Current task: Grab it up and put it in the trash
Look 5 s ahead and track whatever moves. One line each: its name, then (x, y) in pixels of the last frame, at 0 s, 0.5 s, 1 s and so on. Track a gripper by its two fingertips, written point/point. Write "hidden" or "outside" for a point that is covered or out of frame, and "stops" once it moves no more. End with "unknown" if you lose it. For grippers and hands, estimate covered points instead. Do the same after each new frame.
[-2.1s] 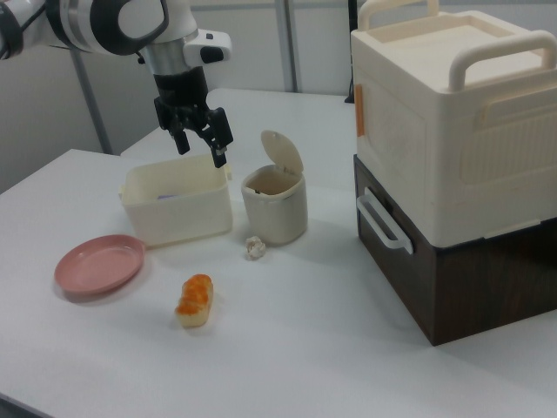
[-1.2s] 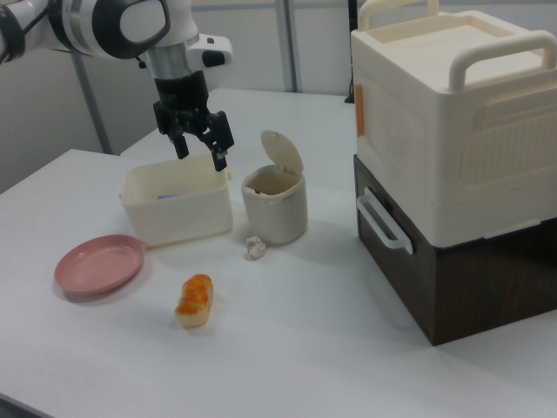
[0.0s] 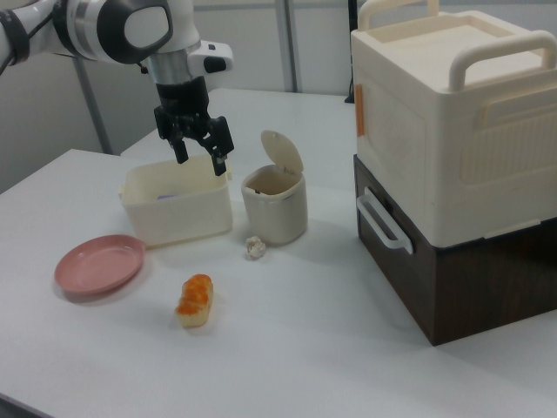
gripper: (221, 173)/(186, 162) (222, 173)/(187, 162) (223, 173)/(188, 162) (229, 178)/(194, 170) (239, 195)/(211, 190) (249, 220)/(224, 218) (252, 245)/(228, 244) (258, 245)/(234, 243) (265, 234)/(243, 232) (264, 249)/(244, 248) (258, 253)/(253, 252)

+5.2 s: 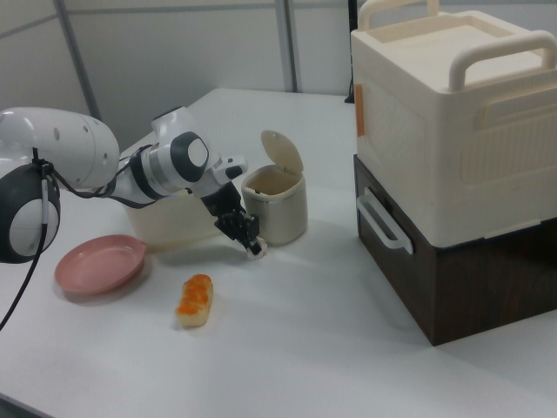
crumpled white paper ball: (257, 247) (245, 234) (246, 206) (250, 173) (261, 170) (272, 176) hidden hidden hidden hidden hidden
gripper: (258, 252)/(254, 252) (250, 240)/(246, 241) (237, 208)/(232, 208) (248, 174)/(244, 173) (272, 171)/(269, 170) (272, 180)/(268, 179) (274, 184)/(268, 182) (279, 185)/(257, 175) (273, 182)/(245, 178) (261, 173)/(227, 169) (253, 168)/(217, 162)

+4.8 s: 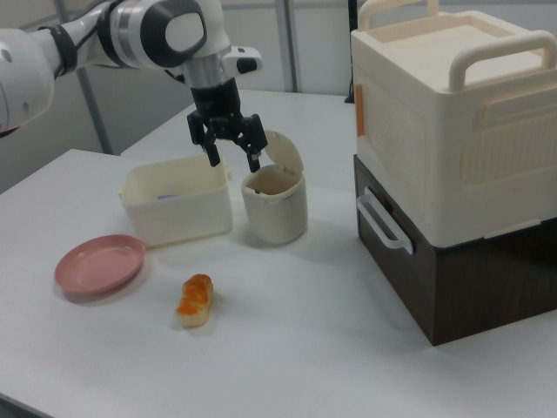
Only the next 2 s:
gripper: (255, 170)/(219, 165) (252, 166)/(217, 156) (248, 156)/(214, 145) (233, 153)/(198, 142) (227, 158)/(192, 147)

